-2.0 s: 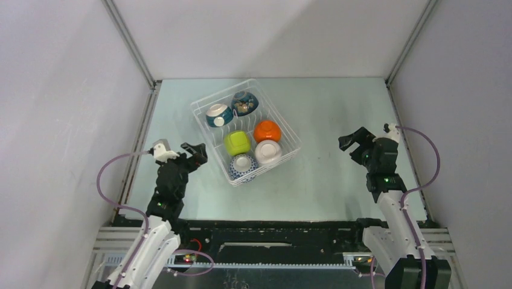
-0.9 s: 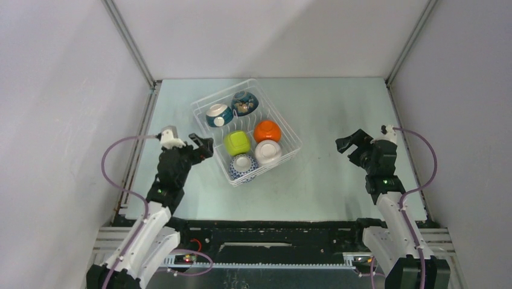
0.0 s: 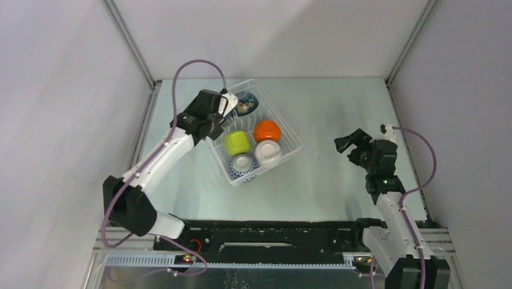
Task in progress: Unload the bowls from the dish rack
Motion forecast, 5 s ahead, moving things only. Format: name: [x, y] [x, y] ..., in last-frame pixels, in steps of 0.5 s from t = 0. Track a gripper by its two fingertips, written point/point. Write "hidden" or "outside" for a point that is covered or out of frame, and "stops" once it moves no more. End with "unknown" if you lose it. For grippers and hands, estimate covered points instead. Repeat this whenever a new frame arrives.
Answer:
robot's left gripper: [194, 112]/[212, 128] [209, 108]/[222, 127] [217, 107]/[228, 126] [214, 103]/[224, 122] [214, 109]/[224, 127] [213, 105]/[222, 124] [214, 106]/[224, 124] [213, 104]/[222, 123] [211, 99]/[219, 114] [211, 98]/[220, 114] [212, 101]/[222, 118]

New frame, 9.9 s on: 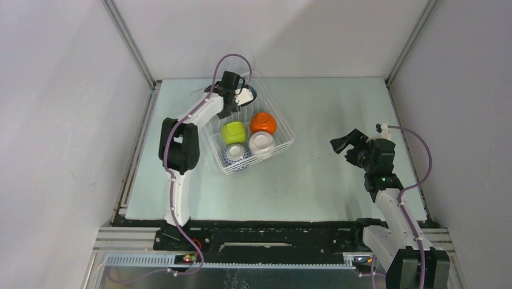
teal bowl with white interior: hidden hidden hidden [215, 109] [219, 107] [219, 107] [218, 107] [218, 107] [217, 108] hidden [190, 95]
robot's left gripper: [213, 99]/[219, 113] [210, 97]/[217, 111] [206, 85]/[214, 99] [207, 85]/[213, 92] [210, 89]/[217, 97] [211, 85]/[225, 97] [212, 96]/[225, 109] [215, 105]/[226, 117] [222, 116]/[222, 116] [221, 113]/[221, 113] [210, 105]/[210, 105]

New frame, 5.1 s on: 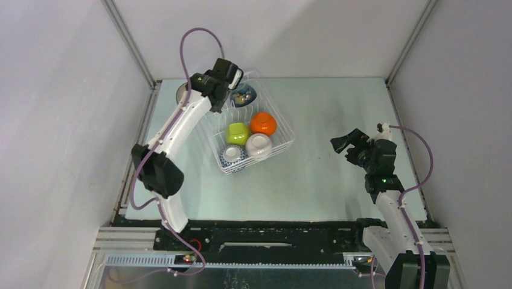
teal bowl with white interior: [190, 95] hidden hidden hidden hidden [309, 165] stops
robot's left gripper: [208, 107]/[208, 107] [229, 118]/[229, 118] [289, 126]/[289, 126] [320, 150]/[320, 150] [320, 171]/[320, 171] [315, 178]/[315, 178] [313, 173]/[316, 179] [310, 159]/[319, 176] [288, 130]/[304, 150] [248, 113]/[269, 124] [238, 96]/[258, 108]
robot's right gripper: [333, 140]/[347, 149] [333, 140]/[347, 149] [339, 138]/[354, 149] [365, 140]/[380, 156] [376, 151]/[389, 170] [380, 158]/[391, 179] [381, 159]/[392, 180] [371, 154]/[385, 172] [354, 148]/[370, 161] [335, 146]/[351, 155] [331, 144]/[349, 151]

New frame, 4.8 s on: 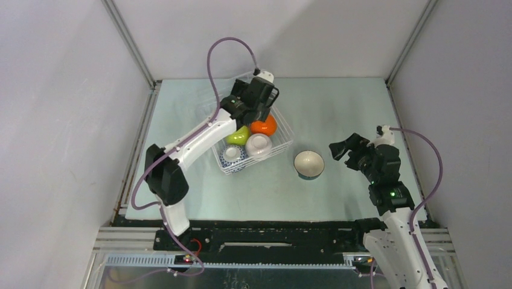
robot's left gripper: [236, 102]/[258, 110] [243, 91]/[259, 107] [240, 85]/[253, 102] [239, 89]/[251, 106] [237, 92]/[248, 109] [238, 86]/[248, 104] [237, 86]/[247, 104] [237, 85]/[246, 102] [239, 89]/[245, 103] [238, 88]/[245, 102] [239, 82]/[247, 97]

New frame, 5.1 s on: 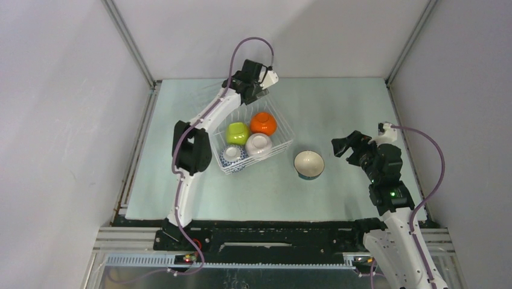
dark blue bowl with brown interior: hidden hidden hidden [238, 100] [243, 130] [246, 142] [246, 142] [246, 142] [246, 142] [247, 141] [254, 128]
robot's left gripper: [239, 81]/[247, 95] [239, 86]/[249, 99] [233, 83]/[246, 94] [235, 84]/[252, 92] [247, 93]/[249, 94] [243, 103]/[246, 104] [230, 107]/[237, 107] [221, 127]/[228, 127] [218, 130]/[226, 130] [218, 129]/[226, 128] [213, 126]/[224, 125]
robot's right gripper: [333, 140]/[352, 146] [333, 140]/[351, 146] [331, 140]/[349, 145] [316, 137]/[333, 139] [295, 125]/[307, 126] [278, 127]/[289, 127] [260, 133]/[269, 133] [258, 140]/[265, 141] [259, 140]/[262, 140] [261, 141]/[261, 141] [270, 127]/[270, 127]

